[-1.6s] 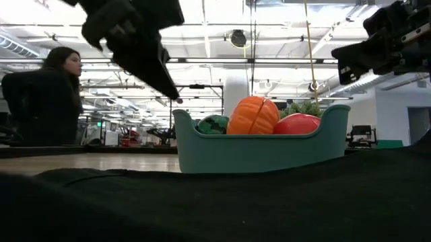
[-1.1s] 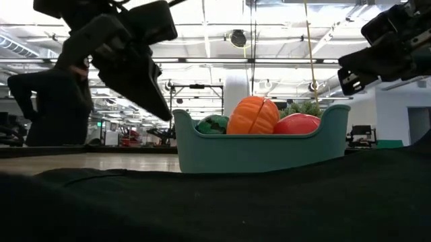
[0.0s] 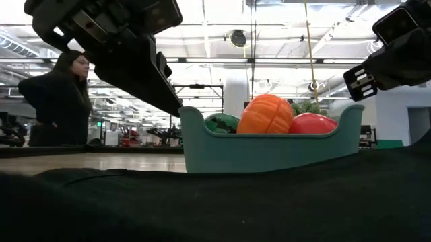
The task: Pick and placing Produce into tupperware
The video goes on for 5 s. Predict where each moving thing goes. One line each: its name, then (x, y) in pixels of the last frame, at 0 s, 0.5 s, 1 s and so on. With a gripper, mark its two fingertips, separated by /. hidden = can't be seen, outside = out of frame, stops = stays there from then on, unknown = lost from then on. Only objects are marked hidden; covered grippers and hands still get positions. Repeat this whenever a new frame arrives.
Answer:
teal plastic tub: (271, 143) (279, 143) (287, 144) (292, 144) stops
orange toy pumpkin: (265, 122) (273, 121) (280, 121) (284, 120) stops
red toy fruit: (313, 131) (321, 132) (329, 133) (334, 133) stops
green toy watermelon: (222, 128) (229, 129) (237, 129) (241, 130) stops
robot's left gripper: (181, 113)/(181, 113) (186, 119)/(186, 119) (191, 100)/(191, 100) (183, 112)/(183, 112) (168, 103)/(168, 103) (168, 91)/(168, 91) (151, 53)/(151, 53) (138, 74)/(138, 74) (148, 107)/(148, 107) (162, 106)/(162, 106) (159, 106)/(159, 106)
robot's right gripper: (366, 70)/(366, 70) (355, 74)/(355, 74) (350, 75)/(350, 75) (339, 45)/(339, 45) (307, 6)/(307, 6) outside (322, 5)/(322, 5) (332, 50)/(332, 50) (372, 80)/(372, 80) (379, 100)/(379, 100) (374, 123)/(374, 123)

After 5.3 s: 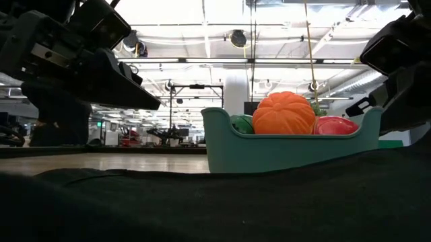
robot's left gripper: (156, 104)/(156, 104) (156, 105)/(156, 105) (155, 106)/(155, 106) (153, 111)/(153, 111) (153, 110)/(153, 110) (153, 110)/(153, 110) (152, 111)/(152, 111) (151, 115)/(151, 115) stops
robot's right gripper: (369, 129)/(369, 129) (361, 128)/(361, 128) (344, 129)/(344, 129) (339, 129)/(339, 129) (338, 129)/(338, 129) (328, 139)/(328, 139) (317, 132)/(317, 132) (321, 130)/(321, 130) (322, 127)/(322, 127) (324, 127)/(324, 127) (319, 109)/(319, 109)

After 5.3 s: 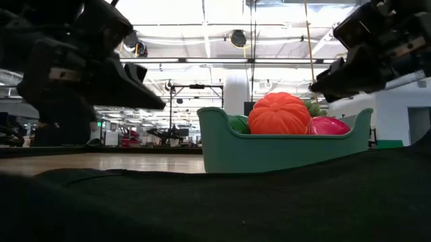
robot's left gripper: (162, 108)/(162, 108) (143, 51)/(143, 51) (127, 31)/(127, 31) (112, 33)/(112, 33) (98, 29)/(98, 29) (103, 35)/(103, 35) (97, 28)/(97, 28) (103, 36)/(103, 36) (100, 50)/(100, 50) (100, 64)/(100, 64) (95, 67)/(95, 67)
robot's right gripper: (312, 91)/(312, 91) (312, 65)/(312, 65) (309, 47)/(309, 47) (313, 33)/(313, 33) (321, 22)/(321, 22) (320, 26)/(320, 26) (337, 23)/(337, 23) (342, 23)/(342, 23) (341, 32)/(341, 32) (342, 42)/(342, 42) (344, 46)/(344, 46)

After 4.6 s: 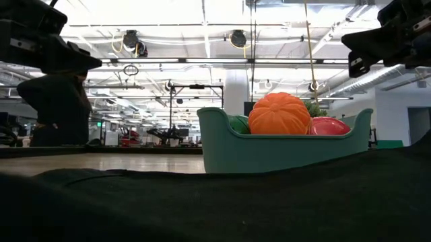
robot's right gripper: (343, 40)/(343, 40) (344, 48)/(344, 48) (344, 47)/(344, 47) stops

